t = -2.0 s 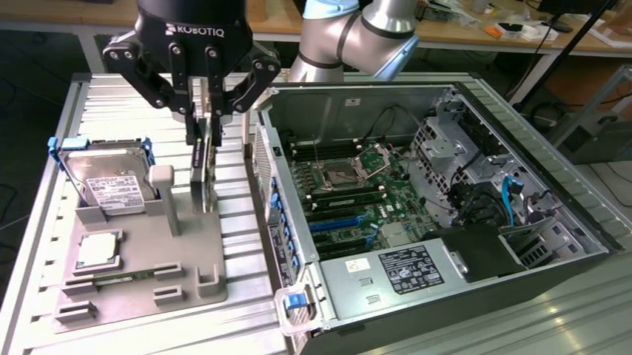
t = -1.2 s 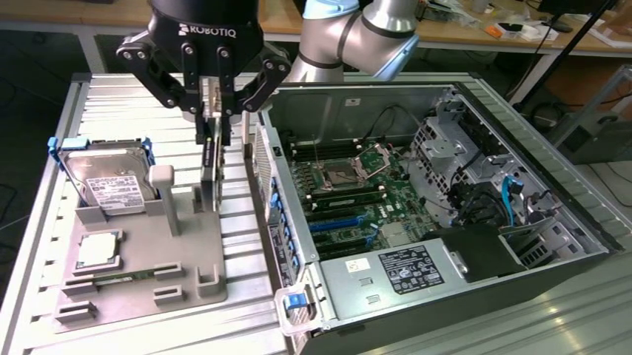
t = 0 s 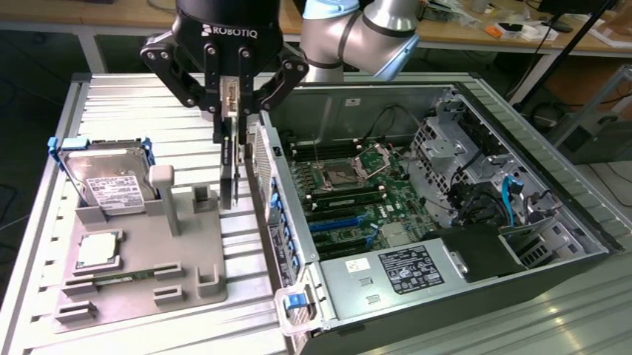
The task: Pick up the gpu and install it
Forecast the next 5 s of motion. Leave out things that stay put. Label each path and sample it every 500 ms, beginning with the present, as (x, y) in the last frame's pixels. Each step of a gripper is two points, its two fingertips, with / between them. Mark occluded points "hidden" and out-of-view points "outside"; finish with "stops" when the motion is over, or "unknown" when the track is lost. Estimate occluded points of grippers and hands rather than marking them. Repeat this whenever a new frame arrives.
graphics card: (229, 148) (235, 147) (241, 147) (246, 146) (254, 146) (261, 145) (268, 145) (275, 145) (282, 144) (291, 144) (300, 144)
gripper: (240, 137)/(222, 137) (245, 137)/(228, 136) (250, 137)/(233, 136) (255, 136)/(238, 136) (261, 136)/(244, 135) (268, 135)/(252, 135) (274, 135)/(258, 134) (281, 134)/(265, 134) (288, 134)/(272, 133) (296, 133)/(280, 133) (305, 133)/(290, 132)

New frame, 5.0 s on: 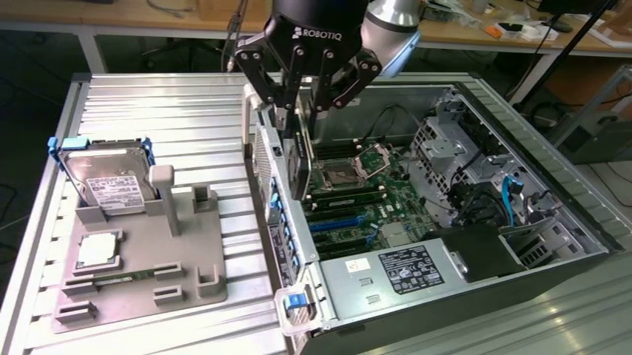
graphics card: (300, 144) (307, 143) (315, 143) (322, 142) (330, 142) (338, 141) (345, 141) (353, 140) (360, 140) (366, 140) (373, 139)
gripper: (305, 133)/(290, 132) (312, 132)/(296, 132) (318, 132)/(303, 131) (326, 131)/(311, 131) (333, 131)/(318, 130) (342, 130)/(328, 130) (348, 130)/(334, 129) (355, 129)/(341, 129) (363, 129)/(349, 128) (370, 128)/(356, 128) (376, 128)/(363, 127)

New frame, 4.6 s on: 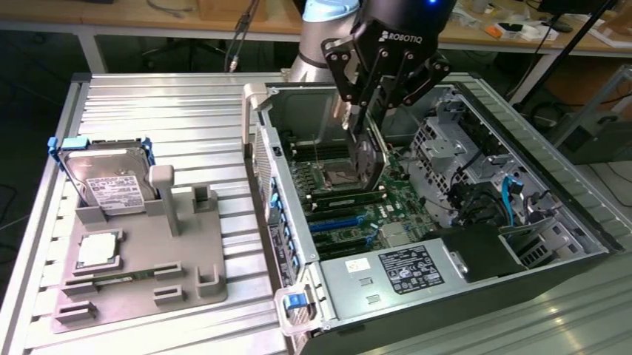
graphics card: (367, 139) (374, 139) (381, 139) (388, 139) (395, 138) (403, 138) (410, 138) (417, 137) (424, 137) (433, 136) (438, 136)
gripper: (371, 128)/(357, 127) (378, 128)/(364, 127) (385, 127)/(372, 127) (391, 127)/(378, 126) (401, 126)/(388, 125) (408, 126)/(395, 125) (415, 125)/(402, 124) (422, 125)/(410, 124) (430, 124)/(418, 123) (439, 123)/(427, 123) (446, 123)/(435, 122)

